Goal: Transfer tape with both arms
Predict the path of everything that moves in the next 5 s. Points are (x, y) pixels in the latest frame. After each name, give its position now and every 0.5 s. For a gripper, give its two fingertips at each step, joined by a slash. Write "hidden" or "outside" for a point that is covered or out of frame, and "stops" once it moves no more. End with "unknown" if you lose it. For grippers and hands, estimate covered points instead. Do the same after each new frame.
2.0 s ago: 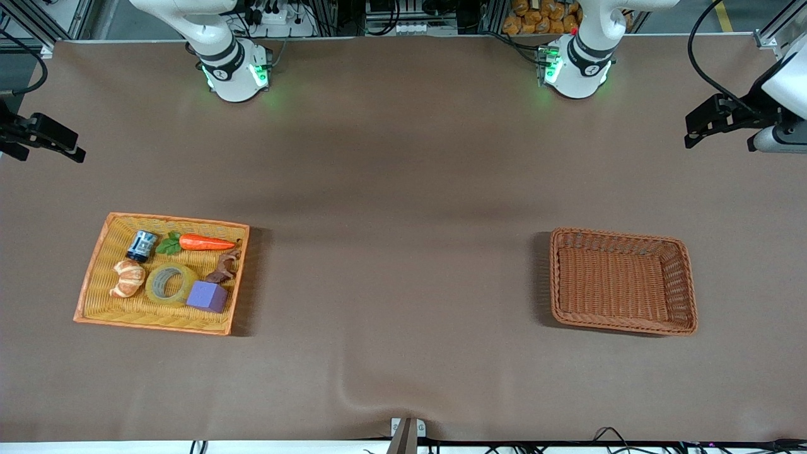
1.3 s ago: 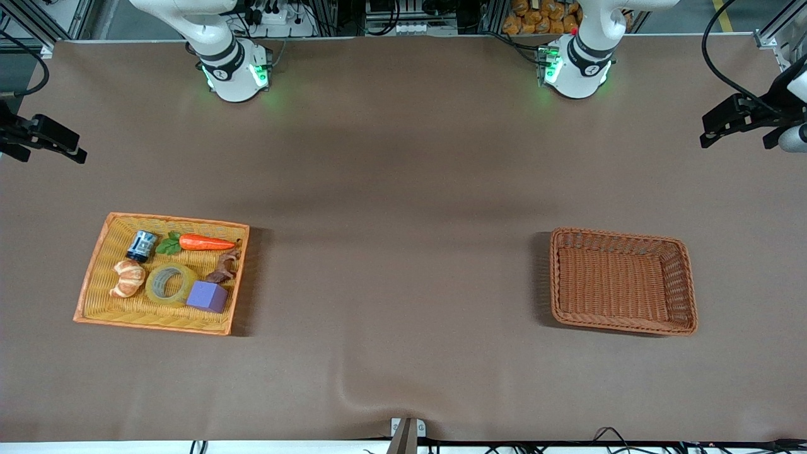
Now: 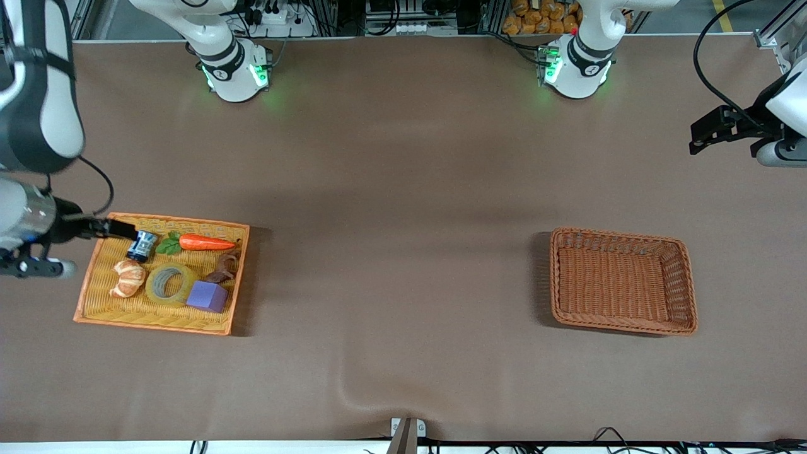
yellow tape roll: (170, 284) (170, 284) (170, 284) (171, 284) (180, 280) (214, 267) (248, 255) (320, 248) (386, 245) (403, 247) (412, 248)
robot's left gripper: (693, 151)/(749, 152) (686, 154)/(742, 156) (681, 158)/(735, 160) (671, 164)/(725, 165) (668, 168)/(722, 168) (650, 174)/(703, 176) (593, 197)/(643, 198) (585, 221)/(633, 222) (587, 225)/(634, 225) (571, 223)/(617, 219) (525, 228)/(569, 227)
robot's right gripper: (93, 236)/(135, 238) (116, 276)/(152, 278) (135, 284)/(169, 283) (146, 281)/(168, 280) (149, 284)/(157, 283) (116, 271)/(125, 270) (202, 262)/(211, 259) (309, 247)/(318, 247) (370, 245)/(378, 244) (389, 245)/(404, 244) (342, 261)/(377, 261)

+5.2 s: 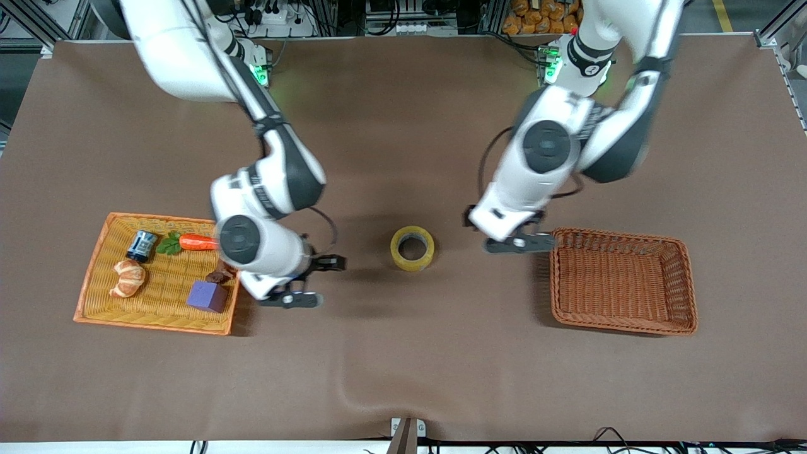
yellow tape roll: (412, 248) (412, 248) (412, 248) (412, 248) (417, 254) (466, 268) (564, 277) (599, 275) (602, 279) stops
robot's left gripper: (477, 227)/(517, 225) (416, 232)/(451, 225) (416, 242)/(449, 234) (420, 245)/(444, 239) (425, 245)/(433, 243) (477, 270)/(486, 268) (585, 279)/(595, 280) (613, 277)/(622, 278) (617, 284)/(627, 287) (626, 280)/(666, 289) (641, 233)/(690, 234)
robot's right gripper: (300, 266)/(337, 266) (184, 260)/(226, 256) (87, 222)/(133, 220) (49, 190)/(98, 188) (49, 177)/(98, 176) (38, 167)/(89, 165) (26, 163)/(78, 163) (18, 162)/(70, 163) stops

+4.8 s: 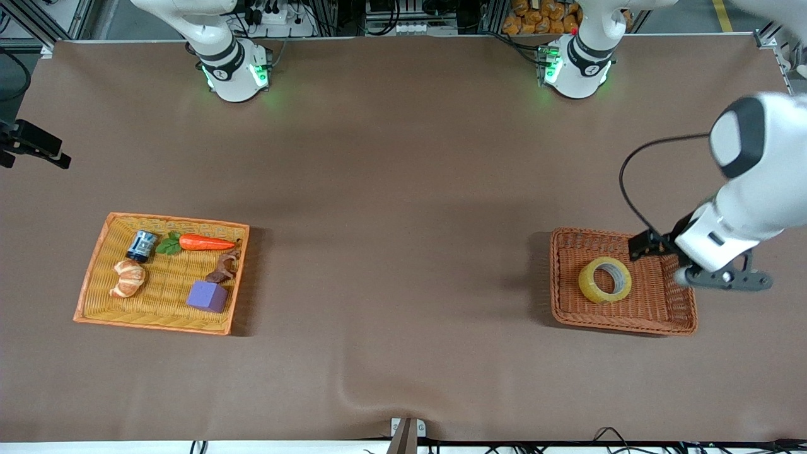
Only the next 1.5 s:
robot's left gripper: (633, 258)/(678, 262) (661, 201)/(713, 202) (671, 167)/(725, 169) (662, 156)/(716, 159)

